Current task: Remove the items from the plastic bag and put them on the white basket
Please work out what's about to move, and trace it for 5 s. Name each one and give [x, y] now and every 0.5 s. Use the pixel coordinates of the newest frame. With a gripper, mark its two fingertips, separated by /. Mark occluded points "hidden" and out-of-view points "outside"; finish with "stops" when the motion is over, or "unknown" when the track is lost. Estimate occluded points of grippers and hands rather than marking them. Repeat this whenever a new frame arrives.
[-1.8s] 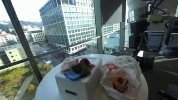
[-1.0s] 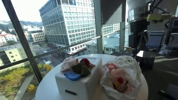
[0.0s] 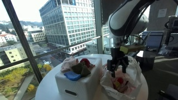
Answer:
small yellow can: [117, 84] [117, 84] [117, 85] [118, 85] [120, 85] [123, 84] [117, 67] [98, 54] [94, 57] [91, 57] [90, 58]
blue sponge: [72, 76] [72, 76] [72, 76] [72, 76] [72, 76] [72, 76] [72, 76] [72, 76] [72, 76] [69, 78] [69, 78]
gripper: [124, 73]/[114, 77] [124, 81]/[114, 85] [123, 82]/[115, 87] [121, 81]/[113, 87] [118, 83]/[113, 87] [126, 83]/[120, 87] [120, 65]/[114, 69] [101, 51]/[96, 55] [96, 55]/[92, 59] [96, 54]/[88, 60] [112, 60]/[103, 67]

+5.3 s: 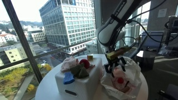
small red toy fruit: [120, 80] [120, 80] [120, 82] [120, 81] [119, 80] [119, 80] [119, 79] [126, 82] [118, 62] [96, 49] [82, 51]
white and red plastic bag: [121, 78] [119, 79] [119, 81] [119, 81] [119, 82] [120, 82] [120, 82] [122, 82] [122, 81] stops
gripper: [123, 71]/[114, 77] [123, 75]/[114, 79] [122, 80]/[112, 83] [122, 81]/[112, 83] [122, 79]/[111, 80] [124, 80]/[114, 82] [122, 80]/[116, 82] [129, 83]/[122, 86] [124, 60]/[116, 64] [98, 48]/[93, 51] [84, 50]/[79, 53]

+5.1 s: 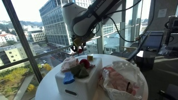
small red toy fruit: [80, 51] [75, 55] [77, 58] [80, 58] stops
gripper: [82, 51]/[78, 53] [78, 55]/[73, 57] [78, 57]/[72, 60] [80, 52]/[71, 56] [88, 54]/[77, 57] [92, 60]/[81, 61] [92, 59]/[82, 60] [99, 50]/[88, 50] [120, 58]/[109, 57] [128, 74]/[115, 71] [130, 86]/[118, 81]

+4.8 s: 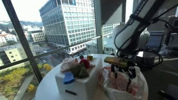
brown and black wire-framed utensil: [129, 88] [129, 89] [128, 89] hidden hidden [124, 80] hidden hidden hidden hidden [125, 81]
white and red plastic bag: [122, 81] [122, 82] [122, 83] [124, 83] [124, 79] [121, 74] [121, 76] [122, 78] stops
gripper: [130, 83]/[117, 78] [133, 91]/[121, 86] [133, 93]/[123, 87] [131, 90]/[127, 88] [132, 82]/[128, 81] [127, 77]/[123, 75] [124, 78]/[118, 75] [126, 81]/[116, 75] [127, 82]/[117, 76] [128, 81]/[118, 76] [132, 80]/[121, 76]

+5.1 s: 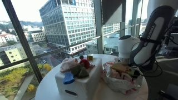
brown and black wire-framed utensil: [125, 81] [125, 81] [125, 82] [125, 83] [126, 81] [125, 75] [120, 65] [110, 59] [100, 61] [96, 65] [92, 68]
blue sponge: [69, 78] [69, 78] [69, 78] [69, 78] [69, 78] [69, 78] [69, 78] [69, 78] [68, 79] [68, 81] [67, 82]
gripper: [132, 80]/[121, 76] [132, 82]/[120, 79] [130, 82]/[121, 80] [127, 83]/[121, 82] [126, 81]/[123, 81] [129, 75]/[125, 75] [121, 62]/[118, 60] [112, 54]/[108, 52] [95, 58]/[91, 56] [86, 60]/[83, 59] [89, 64]/[81, 61]

